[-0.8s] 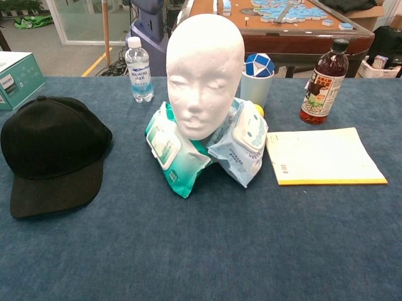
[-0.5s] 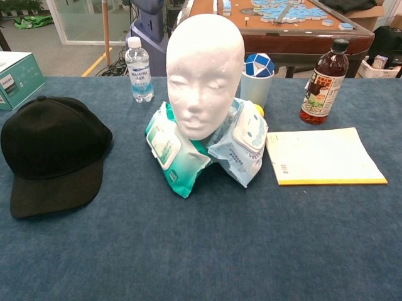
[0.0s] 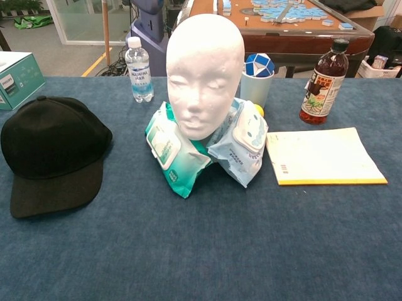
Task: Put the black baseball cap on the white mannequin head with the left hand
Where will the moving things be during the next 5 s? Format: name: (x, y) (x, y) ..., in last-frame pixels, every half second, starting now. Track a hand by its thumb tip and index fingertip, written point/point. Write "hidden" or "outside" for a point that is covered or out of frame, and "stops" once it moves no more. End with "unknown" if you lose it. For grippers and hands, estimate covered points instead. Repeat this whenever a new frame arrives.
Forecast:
black baseball cap: (55, 155) (55, 155) (55, 155) (55, 155) (55, 155) (56, 154) (57, 146) (58, 127) (60, 117) (57, 109) (50, 102)
left robot hand: outside outside (23, 215)/(13, 194) (39, 216)/(29, 196) (47, 221)/(38, 201) (49, 220)/(41, 200) (48, 208)/(43, 186) (43, 182)/(39, 157) (43, 166)/(36, 143) (40, 152)/(34, 136) (37, 140)/(31, 132)

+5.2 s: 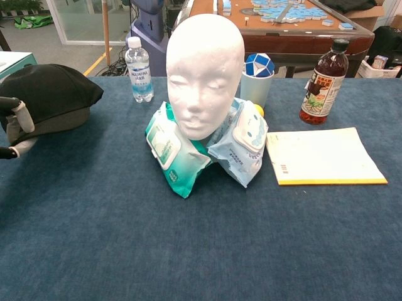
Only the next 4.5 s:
black baseball cap: (48, 100) (43, 80) (48, 38) (67, 11) (126, 2) (199, 13) (208, 51) (199, 68) stops
left robot hand: (37, 138)/(30, 132) (25, 97)/(11, 92) (20, 49)/(4, 42) (24, 6)/(6, 0) outside (179, 32)/(183, 18) (194, 101)/(184, 91) (163, 114)/(158, 104) (126, 135)/(175, 61) (45, 143)/(82, 67)

